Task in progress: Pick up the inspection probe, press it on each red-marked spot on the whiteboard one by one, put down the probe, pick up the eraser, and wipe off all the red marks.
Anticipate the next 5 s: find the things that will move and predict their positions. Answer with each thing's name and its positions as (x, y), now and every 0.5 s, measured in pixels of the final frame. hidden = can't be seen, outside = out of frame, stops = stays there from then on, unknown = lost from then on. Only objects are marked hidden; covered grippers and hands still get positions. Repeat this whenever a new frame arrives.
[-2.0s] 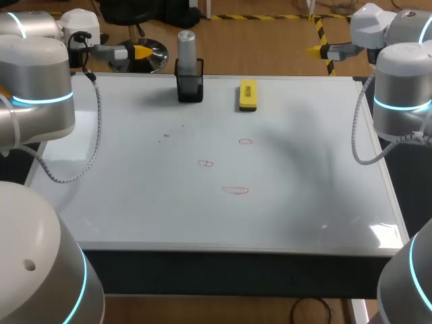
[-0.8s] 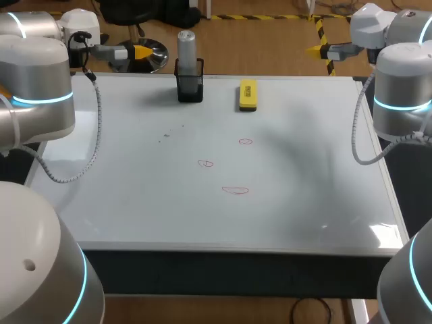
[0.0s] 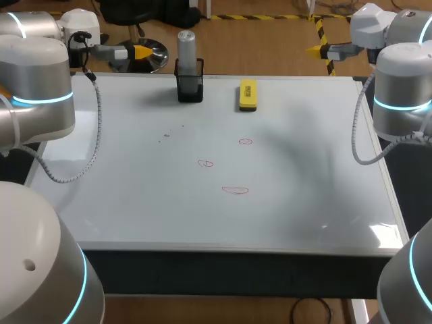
grey cylindrical inspection probe: (188, 63) (188, 63) (188, 63) (188, 63) (188, 63) (188, 63) (188, 63) (188, 63) (188, 62) (189, 55) (189, 42)
robot's left gripper: (127, 43) (128, 43) (143, 28) (164, 24) (180, 31) (186, 43) (190, 48) (195, 48) (194, 51) (193, 45) (195, 30)

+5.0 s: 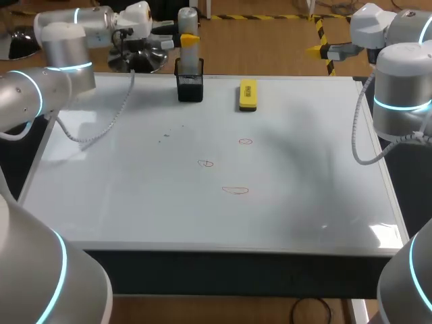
grey cylindrical inspection probe: (189, 42) (184, 28) (165, 23) (146, 31) (133, 44) (126, 53) stops
robot's left gripper: (195, 30) (189, 16) (170, 10) (151, 19) (134, 32) (130, 40) stops
robot's right gripper: (327, 36) (327, 36) (327, 36) (327, 36) (327, 36) (327, 36) (327, 36) (319, 30) (291, 33) (281, 46) (271, 58)

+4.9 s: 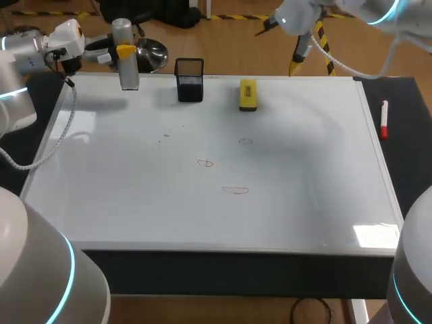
yellow whiteboard eraser: (248, 95) (248, 95) (248, 95) (248, 95) (248, 95) (248, 95) (248, 95) (254, 91) (270, 81) (297, 71) (318, 69)
robot's right gripper: (273, 56) (263, 65) (258, 75) (247, 86) (251, 89) (248, 90) (246, 91) (250, 92) (271, 79) (302, 67) (324, 65)

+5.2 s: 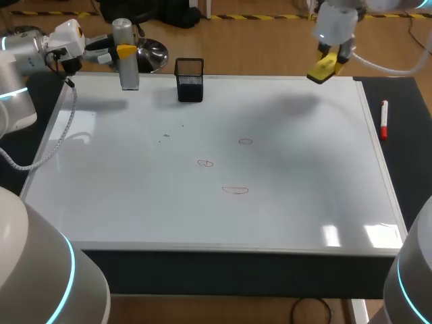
grey cylindrical inspection probe: (126, 54) (126, 54) (127, 55) (128, 57) (130, 58) (153, 82) (175, 107) (197, 120) (204, 129) (203, 130) (198, 130)
yellow whiteboard eraser: (324, 68) (335, 66) stops
robot's left gripper: (130, 40) (130, 41) (130, 40) (130, 40) (134, 44) (157, 67) (180, 92) (203, 107) (210, 116) (209, 120) (204, 121)
robot's right gripper: (330, 66) (343, 65) stops

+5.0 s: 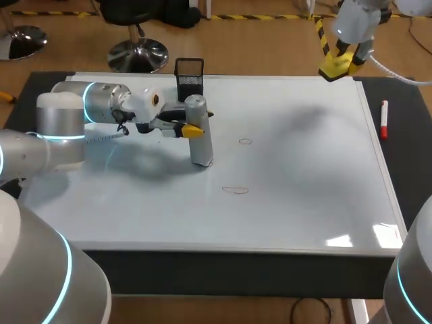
grey cylindrical inspection probe: (198, 130) (198, 130) (175, 109) (152, 88) (135, 73) (128, 69) (121, 65) stops
yellow whiteboard eraser: (337, 67) (337, 67) (337, 67) (337, 67) (337, 67) (337, 67) (337, 67) (314, 79) (278, 97) (243, 124) (218, 141)
robot's left gripper: (204, 121) (204, 120) (197, 100) (161, 75) (132, 59) (124, 54) stops
robot's right gripper: (345, 65) (345, 65) (345, 65) (345, 65) (345, 65) (345, 65) (345, 65) (324, 71) (285, 91) (246, 125) (220, 138)

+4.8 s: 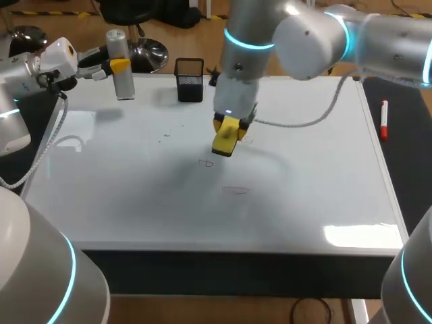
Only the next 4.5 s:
yellow whiteboard eraser: (226, 136) (205, 149) (192, 159) (191, 163) (196, 163) (209, 162) (217, 155) (234, 131) (215, 143) (196, 161)
robot's right gripper: (230, 133) (209, 143) (193, 152) (195, 157) (201, 158) (214, 157) (219, 152) (240, 122) (220, 136) (199, 155)

